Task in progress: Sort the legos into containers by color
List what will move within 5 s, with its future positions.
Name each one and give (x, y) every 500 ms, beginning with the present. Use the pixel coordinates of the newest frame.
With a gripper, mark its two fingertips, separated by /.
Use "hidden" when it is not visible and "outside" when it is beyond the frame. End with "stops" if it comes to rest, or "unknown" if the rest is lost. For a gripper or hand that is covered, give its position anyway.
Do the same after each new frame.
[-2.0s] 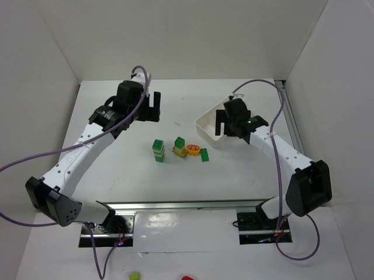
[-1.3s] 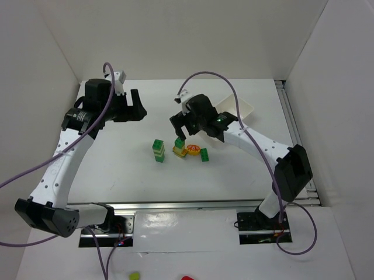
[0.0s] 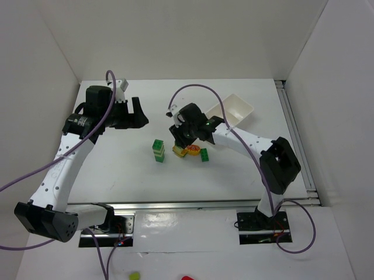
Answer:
small green brick: hidden hidden (193, 131) (193, 136) (195, 133) (205, 124) (227, 108) hidden hidden (206, 129) hidden
small green brick: (179, 144) (185, 135) (189, 137) (190, 142) (189, 142) (188, 140) (178, 128) (175, 122) (172, 119) (169, 109) (167, 102)
pale lime brick: (179, 148) (183, 139) (186, 142) (185, 149) (184, 149) (184, 147) (175, 134) (173, 129) (169, 125) (168, 115) (165, 109)
yellow stack with green stripe: (180, 152) (181, 144) (182, 148) (181, 156) (180, 157) (179, 155) (171, 143) (170, 138) (166, 135) (165, 126) (163, 120)
robot's left gripper: (128, 120)/(147, 120) (140, 119)/(156, 123) (170, 128)/(175, 137) (185, 136)/(187, 148) (190, 140)/(190, 145) (189, 140)/(189, 143) (176, 127)/(179, 128) (174, 121)/(177, 122) (169, 118)/(172, 119) (166, 111)/(171, 112) (165, 101)/(169, 101)
robot's right gripper: (177, 145)/(182, 140) (180, 137)/(185, 132) (192, 138)/(195, 134) (193, 141)/(194, 138) (191, 140)/(192, 137) (205, 122)/(208, 120) (227, 106)/(233, 108) (233, 105)/(239, 107) (217, 109)/(224, 110) (205, 119)/(215, 119) (208, 120)/(217, 120)

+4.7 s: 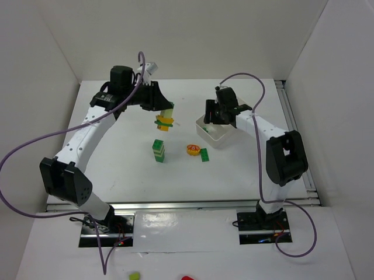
small green brick: (169, 105) (166, 101) (162, 102) (159, 102) (157, 99) stops
pale lime brick: (167, 111) (164, 107) (161, 108) (158, 108) (155, 106) stops
yellow stack with green stripe: (164, 123) (162, 118) (159, 119) (156, 120) (154, 117) stops
flat green rectangular brick: (204, 155) (204, 155) hidden hidden (203, 122) (210, 132) hidden hidden (210, 132) stops
orange-yellow oval piece: (193, 150) (193, 150) (193, 150) (192, 150) (191, 150) (191, 150) (191, 150) hidden hidden hidden (223, 119)
robot's left gripper: (166, 104)/(170, 105) (163, 101)/(167, 101) (159, 104)/(163, 104) (155, 102)/(160, 102) (153, 99)/(158, 99) stops
robot's right gripper: (204, 121)/(216, 121) (198, 137)/(212, 135) (198, 159)/(210, 157) (201, 156)/(207, 155) (203, 123)/(210, 123) (207, 123)/(218, 123) (185, 141)/(203, 138) (185, 152)/(200, 150) (184, 146)/(197, 143) (212, 115)/(225, 116) (214, 112)/(229, 114)

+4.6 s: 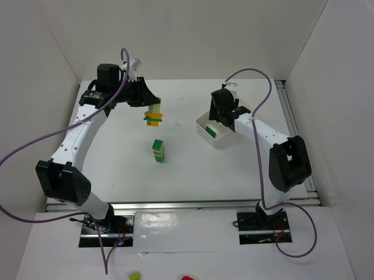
small green brick: (156, 100) (156, 100) (160, 99) (167, 101) (169, 98) (169, 97) (163, 96) (151, 103) (149, 110) (157, 112) (162, 114)
pale lime brick: (155, 107) (155, 107) (159, 106) (167, 107) (169, 105) (168, 103) (162, 102) (151, 107) (148, 115) (156, 117) (161, 119)
yellow stack with green stripe: (153, 118) (153, 118) (157, 118) (165, 120) (167, 117) (167, 115) (170, 118) (175, 132) (178, 142) stops
robot's left gripper: (153, 100)/(157, 101) (153, 101)/(157, 101) (156, 101)/(160, 101) (169, 103)/(170, 103) (170, 99)/(171, 98) (170, 98)/(170, 98) (165, 99)/(167, 99) (146, 103)/(149, 101) (144, 113)/(148, 111) (158, 112)/(160, 112) (163, 115)/(163, 115)
robot's right gripper: (215, 115)/(228, 117) (213, 109)/(229, 112) (208, 110)/(221, 111) (174, 131)/(183, 126) (161, 130)/(168, 124) (161, 121)/(166, 119) (164, 123)/(168, 122) (175, 135)/(182, 134) (174, 148)/(187, 145) (173, 118)/(187, 114) (170, 115)/(180, 112)

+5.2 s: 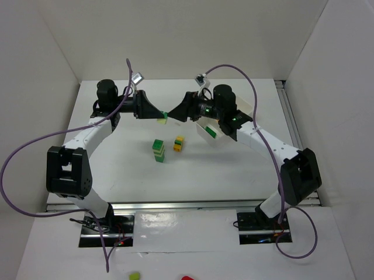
small green brick: (163, 116) (163, 116) (163, 116) (163, 113) (163, 110) (164, 107) (171, 109) (199, 110) (211, 118) (213, 128) (214, 134)
pale lime brick: (162, 121) (162, 122) (162, 121) (162, 118) (162, 121) (174, 128) hidden hidden hidden (230, 107) (230, 107)
robot's left gripper: (164, 116)/(164, 116) (164, 117)/(164, 117) (164, 116)/(164, 116) (164, 112)/(164, 112) (163, 111)/(163, 112) (163, 108)/(163, 108) (167, 109)/(170, 109) (196, 109)/(199, 109) (209, 114)/(213, 113) (206, 118)/(215, 118) (202, 111)/(210, 112)
robot's right gripper: (168, 114)/(176, 112) (165, 118)/(170, 116) (162, 120)/(168, 118) (160, 119)/(165, 118) (159, 120)/(161, 119) (172, 132)/(177, 131) (222, 105)/(229, 107) (238, 100)/(244, 102) (231, 102)/(245, 107) (245, 91)/(261, 98) (248, 97)/(264, 103)

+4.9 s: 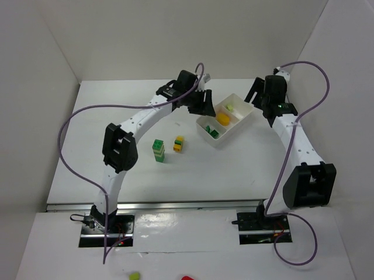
green and lime striped stack: (158, 146) (158, 146) (158, 146) (158, 146) (147, 123) (151, 110) (151, 109) (151, 109) (147, 107) (151, 119) (152, 139)
lime and green brick pair: (159, 153) (159, 153) (159, 153) (159, 153) (151, 127) (160, 114) (161, 113) (162, 113) (173, 115) (178, 118) (182, 118)
small green brick: (160, 156) (160, 156) (160, 156) (160, 156) (153, 129) (166, 117) (168, 117) (168, 117) (178, 119) (182, 121) (186, 121)
small green brick: (160, 159) (160, 159) (160, 159) (160, 159) (155, 131) (171, 119) (173, 118) (174, 119) (183, 121) (186, 124) (189, 124)
robot's left gripper: (205, 114)/(214, 115) (152, 116)/(171, 117) (150, 140)/(167, 141) (152, 149)/(165, 150) (145, 126)/(152, 126) (155, 112)/(157, 111) (157, 112)/(157, 111) (156, 112)/(156, 111) (153, 111)/(154, 110) (153, 124)/(158, 122) (145, 142)/(160, 141)
robot's right gripper: (249, 96)/(265, 103) (207, 119)/(223, 121) (206, 122)/(222, 123) (206, 122)/(222, 124) (196, 123)/(211, 123) (186, 118)/(192, 115) (177, 120)/(179, 119) (169, 120)/(169, 119) (180, 123)/(182, 123) (184, 125)/(187, 125) (188, 125)/(192, 125)

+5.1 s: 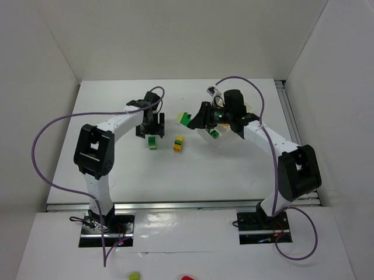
lime and green brick pair: (182, 118) (181, 120) (178, 122) (175, 123) (164, 120) (168, 122) (170, 119) stops
small green brick: (186, 121) (185, 123) (183, 125) (181, 127) (170, 123) (173, 125) (176, 123) stops
small green brick: (190, 124) (190, 126) (188, 128) (186, 129) hidden hidden (213, 129) stops
robot's left gripper: (145, 137)/(160, 136) (150, 119)/(161, 117) (173, 129)/(178, 130) (180, 129)/(181, 130) (169, 124)/(171, 124) (171, 127)/(174, 126) (174, 124)/(176, 124) (177, 123)/(177, 124) (177, 124)/(178, 125) (177, 124)/(177, 125) (174, 123)/(174, 124)
robot's right gripper: (188, 125)/(192, 125) (187, 128)/(190, 128) (184, 131)/(186, 130) (182, 131)/(183, 129) (196, 122)/(202, 122) (209, 121)/(217, 123) (204, 113)/(213, 114) (182, 121)/(188, 118) (177, 125)/(179, 122) (176, 124)/(178, 123) (180, 121)/(182, 120)

